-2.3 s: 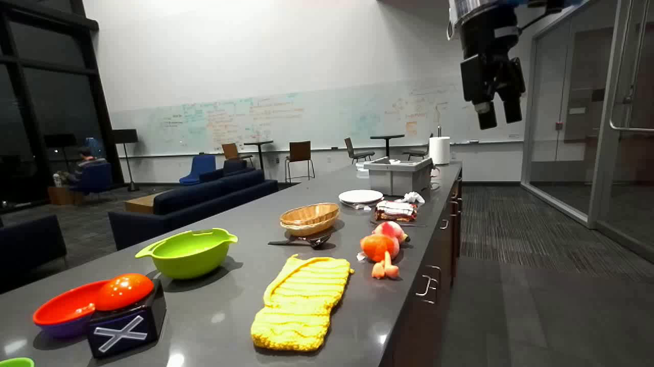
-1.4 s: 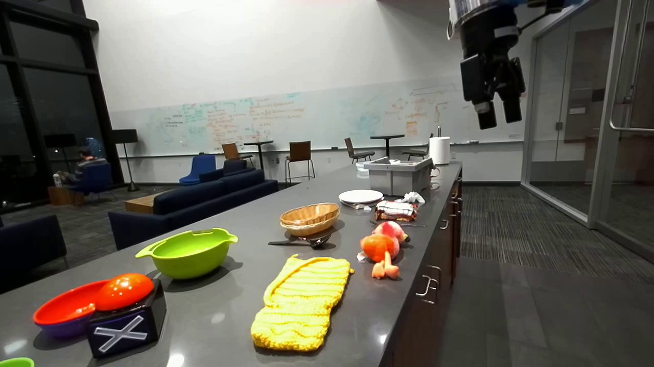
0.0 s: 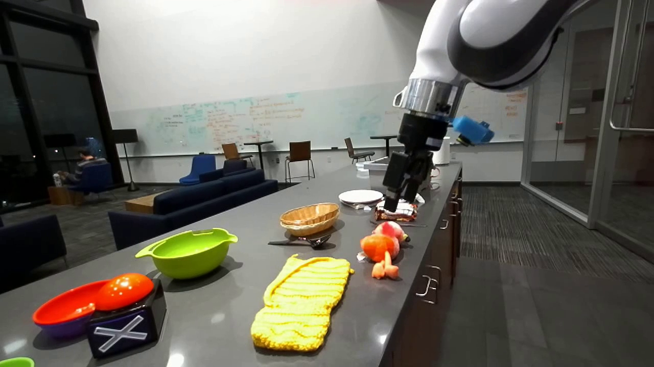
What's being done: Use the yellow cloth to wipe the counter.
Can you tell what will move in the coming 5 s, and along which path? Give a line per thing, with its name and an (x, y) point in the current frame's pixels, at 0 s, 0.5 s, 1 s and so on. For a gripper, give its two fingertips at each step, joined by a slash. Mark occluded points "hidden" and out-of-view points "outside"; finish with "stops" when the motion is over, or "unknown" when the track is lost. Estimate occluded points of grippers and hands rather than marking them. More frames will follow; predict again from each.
gripper: (408, 201)/(391, 210) (376, 217)/(358, 229) (355, 238)/(337, 256) (351, 244)/(335, 263) (348, 239)/(331, 258) (331, 255)/(314, 275) (313, 273)/(296, 294) (308, 277)/(292, 299) (313, 282)/(300, 305) (314, 286)/(302, 306) (307, 288)/(302, 296)

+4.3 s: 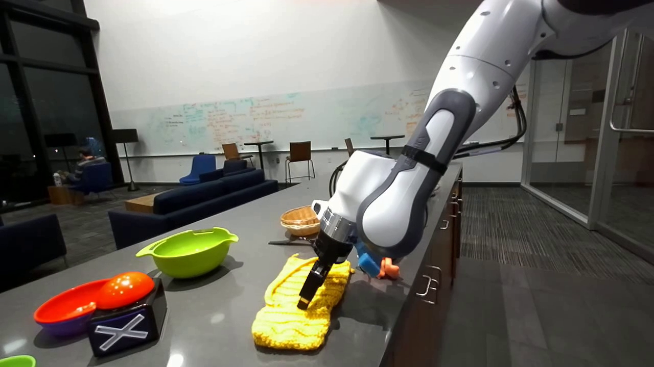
yellow knitted cloth: (301, 302) (301, 298) (302, 296) (310, 306) (317, 316) (344, 316) (355, 311) (337, 302) (298, 293) (282, 292) (303, 292)
gripper: (315, 284)/(302, 307) (309, 287)/(302, 299) (305, 291)/(303, 294) (306, 300)/(304, 302) (322, 312)/(320, 314) (357, 312)/(355, 314) (364, 308)/(362, 309) (341, 298)/(339, 300) (295, 291)/(293, 293) (282, 289)/(280, 291) (311, 290)/(308, 291)

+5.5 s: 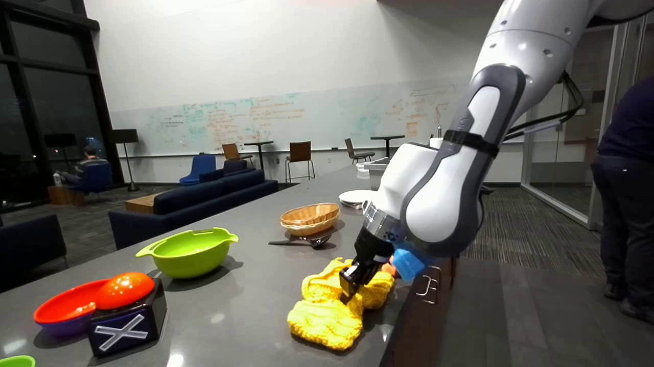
yellow knitted cloth: (338, 304) (349, 306) (353, 293) (352, 276) (338, 279) (319, 295) (300, 311) stops
gripper: (347, 301)/(344, 302) (357, 305)/(355, 307) (359, 290)/(356, 291) (357, 273)/(355, 274) (340, 277)/(337, 278) (313, 302)/(310, 303) (307, 306)/(304, 308) (302, 302)/(298, 305) stops

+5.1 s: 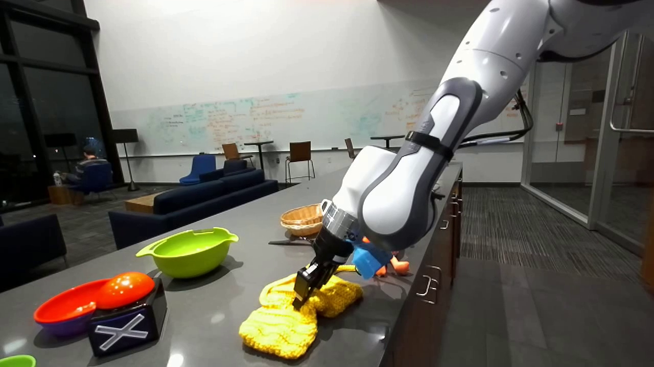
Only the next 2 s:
gripper: (305, 301)/(296, 307) (309, 298)/(295, 308) (310, 278)/(289, 295) (301, 250)/(281, 268) (306, 218)/(291, 238)

